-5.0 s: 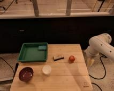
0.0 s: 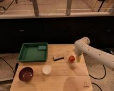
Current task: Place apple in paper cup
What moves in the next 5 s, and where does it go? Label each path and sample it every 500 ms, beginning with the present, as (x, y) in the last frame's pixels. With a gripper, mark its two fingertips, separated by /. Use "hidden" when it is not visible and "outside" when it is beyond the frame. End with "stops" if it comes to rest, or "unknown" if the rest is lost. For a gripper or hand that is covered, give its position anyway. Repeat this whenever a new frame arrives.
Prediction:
robot's right gripper: (78, 62)/(73, 52) (77, 62)/(72, 52) (77, 63)/(72, 53) (76, 63)/(72, 53) stops

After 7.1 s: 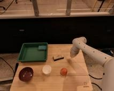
red and yellow apple: (64, 72) (65, 68) (67, 64) (66, 64) (65, 67) (65, 66) (65, 66) (65, 66) (64, 66) (64, 65) (64, 63)
robot's right gripper: (73, 60)/(69, 54) (71, 60)/(69, 56) (71, 62)/(67, 55) (73, 63)/(67, 55) (73, 65)/(66, 57) (72, 66)/(64, 58) (71, 67)/(62, 59) (70, 68)/(61, 61) (66, 68)/(62, 65) (64, 66)/(64, 66) (64, 64)/(63, 64)

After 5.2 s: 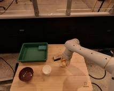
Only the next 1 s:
red and yellow apple: (64, 62) (62, 63) (61, 63)
robot's right gripper: (64, 64)/(63, 63) (61, 64)/(60, 63) (56, 65)/(56, 64)

